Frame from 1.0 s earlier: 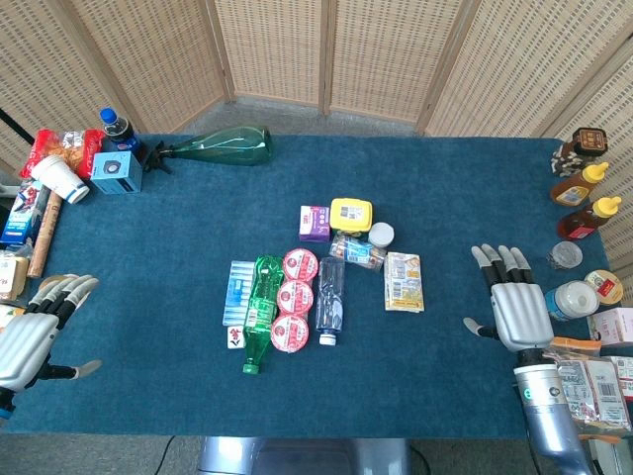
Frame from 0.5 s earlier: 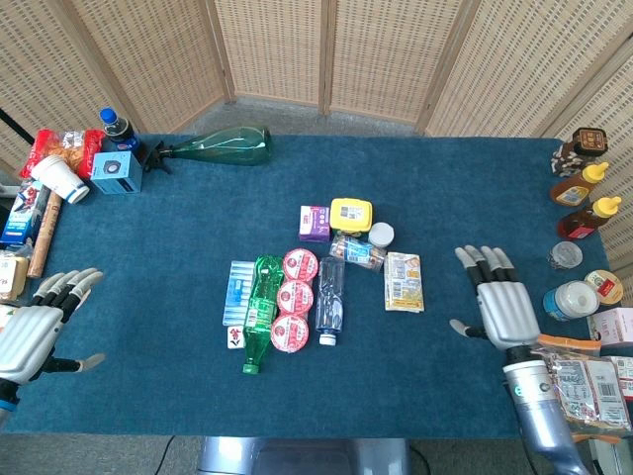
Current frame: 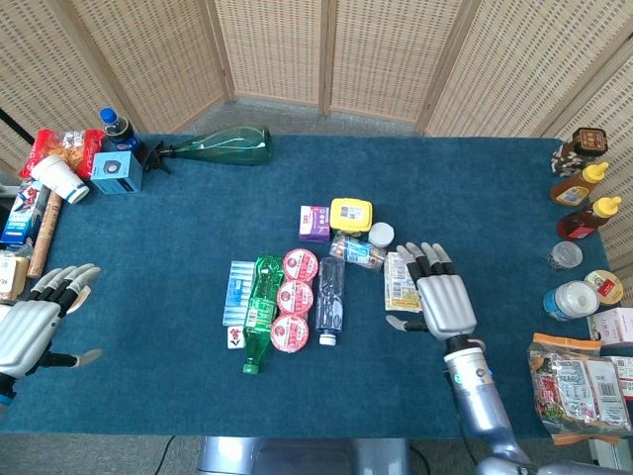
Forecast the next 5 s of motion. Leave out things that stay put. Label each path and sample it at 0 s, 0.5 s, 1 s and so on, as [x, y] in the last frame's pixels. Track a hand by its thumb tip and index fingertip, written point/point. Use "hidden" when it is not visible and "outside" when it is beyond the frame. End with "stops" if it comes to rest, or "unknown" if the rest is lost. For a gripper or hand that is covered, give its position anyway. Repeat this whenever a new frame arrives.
yellow and white snack packet: [404, 282] [404, 282] [404, 282] [404, 282] [404, 281] [415, 268] [423, 255] stops
right robot hand: [387, 318]/[399, 247] [377, 309]/[393, 245] [374, 316]/[389, 254] [370, 339]/[377, 276] [372, 353]/[374, 289] [391, 347]/[397, 285] [414, 323]/[426, 265] [399, 308]/[408, 248] [388, 296]/[396, 237] [401, 289]/[411, 231] [407, 286]/[415, 230]

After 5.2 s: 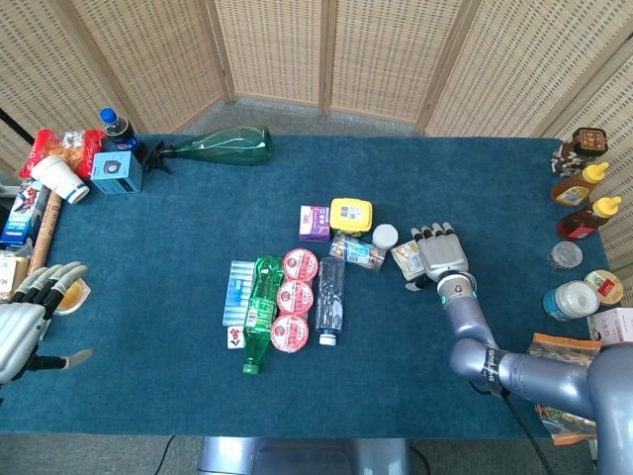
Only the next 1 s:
yellow and white snack packet: [422, 256] [425, 271] [431, 256]
right robot hand: [407, 286]/[413, 231] [421, 290]/[419, 245] [425, 274]/[431, 232]

